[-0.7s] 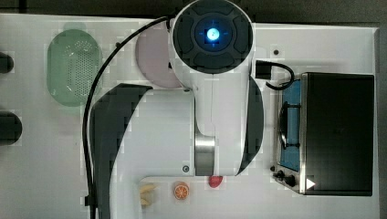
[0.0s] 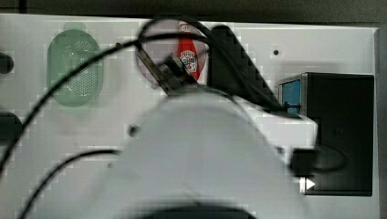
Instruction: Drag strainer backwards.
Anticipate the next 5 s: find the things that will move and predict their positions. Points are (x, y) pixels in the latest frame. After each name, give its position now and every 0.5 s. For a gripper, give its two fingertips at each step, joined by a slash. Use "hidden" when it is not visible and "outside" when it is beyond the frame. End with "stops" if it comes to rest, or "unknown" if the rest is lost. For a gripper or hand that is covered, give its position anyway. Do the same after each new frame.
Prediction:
green oval strainer: (75, 68) (75, 68) (75, 68) (75, 68) (73, 73) (71, 75) (73, 85) (76, 97) (79, 108) (80, 124) (81, 139)
gripper: (214, 120)/(180, 73) (113, 91)/(92, 58) (78, 120)/(74, 94) (64, 99)/(64, 73) (86, 98)/(88, 75) (82, 103)/(84, 79) (82, 111)/(84, 88) (83, 126)/(85, 103) (82, 140)/(84, 115) (77, 156)/(79, 131) (77, 169)/(78, 144)

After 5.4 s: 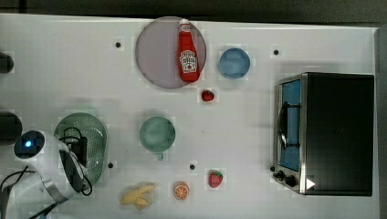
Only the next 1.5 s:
green oval strainer: (80, 151) (79, 160) stops
gripper: (78, 181)/(79, 156) (75, 192)/(75, 167) (67, 186)/(65, 160) (84, 140)/(72, 109)

